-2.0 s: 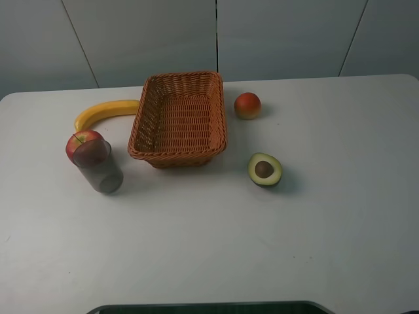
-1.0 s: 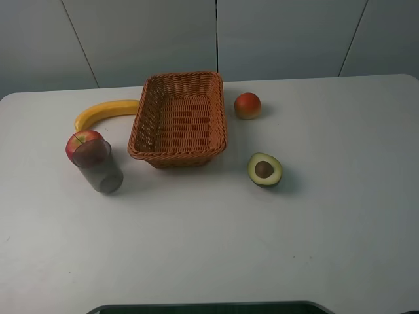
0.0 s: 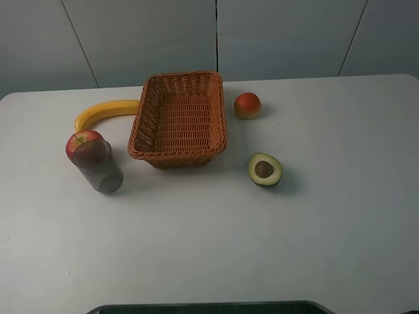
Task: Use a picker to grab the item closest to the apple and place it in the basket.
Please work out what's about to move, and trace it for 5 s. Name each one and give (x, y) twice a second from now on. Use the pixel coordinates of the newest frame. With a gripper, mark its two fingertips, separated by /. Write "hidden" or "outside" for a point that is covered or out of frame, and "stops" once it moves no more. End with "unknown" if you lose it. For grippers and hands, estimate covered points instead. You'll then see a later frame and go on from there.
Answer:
translucent gray plastic cup: (99, 167) (99, 167) (99, 167) (99, 167) (99, 167) (99, 167) (98, 167) (97, 168) (96, 169) (94, 148) (99, 122)
black robot gripper: outside (11, 137)/(66, 136) (49, 173)/(91, 173) (65, 185)/(100, 183) (81, 188)/(106, 183) (89, 199)/(113, 192) (91, 204)/(112, 192) (92, 206)/(108, 189) (93, 208)/(105, 186) (94, 178)/(105, 159) (107, 135)/(117, 121)

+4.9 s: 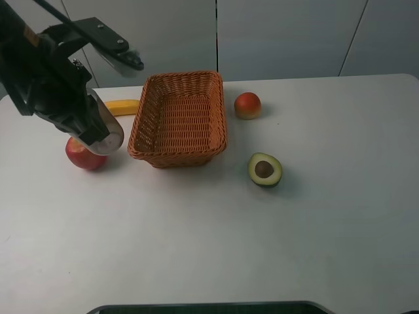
translucent gray plastic cup: (95, 123) (114, 120) (139, 117) (165, 115) (178, 114) stops
black robot gripper: (98, 141)/(107, 128) (129, 123)/(142, 106) (151, 119)/(165, 102) (173, 114)/(187, 99) (159, 102)/(180, 91) (106, 82)/(140, 78) (53, 62)/(100, 65) outside outside outside outside

